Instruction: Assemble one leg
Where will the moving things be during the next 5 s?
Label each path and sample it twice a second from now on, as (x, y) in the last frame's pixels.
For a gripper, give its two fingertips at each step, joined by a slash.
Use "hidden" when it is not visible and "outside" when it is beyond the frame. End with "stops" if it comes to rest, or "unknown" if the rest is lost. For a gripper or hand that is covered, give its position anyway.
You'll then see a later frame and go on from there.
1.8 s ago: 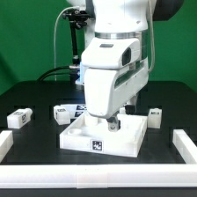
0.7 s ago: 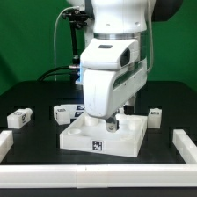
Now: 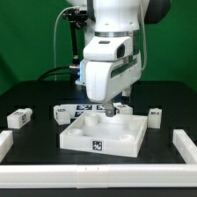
white square tabletop: (105, 134) (105, 134) (105, 134) (105, 134) (104, 136) (104, 138) (111, 142) (120, 144) (137, 148) (141, 150) (141, 150)
gripper: (112, 115)/(124, 105) (110, 118)/(118, 108) (105, 126)/(113, 116) (106, 127)/(113, 118) (109, 123)/(110, 122) (109, 123)/(110, 122) (116, 128)/(116, 127) (115, 128)/(115, 127) (129, 133)/(129, 132) (131, 134)/(131, 133) (132, 139)/(129, 129)

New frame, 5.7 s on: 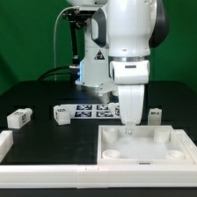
gripper: (130, 132)/(129, 121) (128, 122)/(129, 113) (120, 121)/(135, 113) (125, 118)/(152, 114) (141, 114)/(168, 115) (139, 115)/(166, 115) (135, 111)/(161, 113) (141, 108)/(168, 109) (140, 113)/(166, 114) (143, 115)/(168, 116) (149, 115)/(161, 116)

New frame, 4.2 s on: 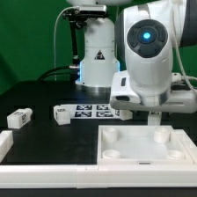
white table leg with tags: (155, 118) (155, 116) (155, 114) (155, 112) (157, 97) (158, 95) (163, 89) (167, 93) (167, 104) (172, 108) (177, 119)
gripper: (141, 115)/(167, 116) (145, 115)/(165, 116) (149, 115)/(161, 116) (149, 111)/(161, 111) (152, 92)/(164, 92) (151, 98)/(164, 97) (159, 85)/(173, 84) (160, 96)/(173, 95) (159, 106)/(173, 104) (161, 110)/(176, 109) (170, 121)/(185, 119)

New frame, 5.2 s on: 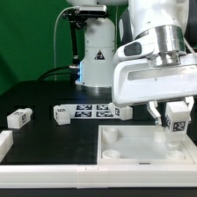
white square tabletop: (141, 150) (141, 150) (139, 150) stops
white table leg with tags: (176, 123) (177, 127) (176, 131) (174, 134) (170, 134) (169, 135) (169, 135) (169, 135) (169, 135) (174, 135) (173, 135)
gripper: (165, 127)/(181, 125) (167, 129)/(183, 127) (165, 135)/(181, 133) (164, 137)/(180, 135) (154, 139)/(188, 135) (153, 134)/(189, 130) (154, 125)/(190, 121) (153, 131)/(189, 125) (153, 133)/(189, 126) (164, 131)/(180, 128) (164, 130)/(182, 129)

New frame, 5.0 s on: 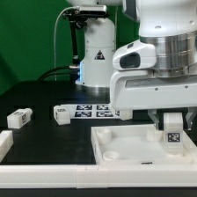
white square tabletop: (139, 150) (141, 148) stops
white table leg with tags: (173, 135) (173, 133) (176, 133) (177, 133) (177, 133) (177, 133) (178, 133) (178, 132) (180, 133) (179, 134) (178, 134)
gripper: (164, 130)/(182, 129) (169, 126)/(182, 130) (178, 125)/(185, 132) (174, 122)/(191, 136) (165, 125)/outside (163, 127)/outside (171, 128)/(192, 127) (170, 127)/(188, 128) (174, 125)/(187, 130) (174, 122)/(192, 134) (166, 124)/outside

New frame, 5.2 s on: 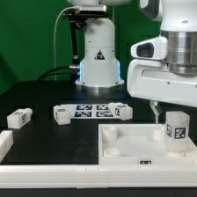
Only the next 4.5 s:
gripper: (165, 124)/outside (158, 126)/(195, 125) (165, 126)/(189, 125) (169, 126)/(186, 126) (173, 123)/(187, 128) (174, 123)/(187, 131) (166, 122)/outside (161, 126)/outside (161, 128)/(195, 126) (171, 127)/(187, 127)

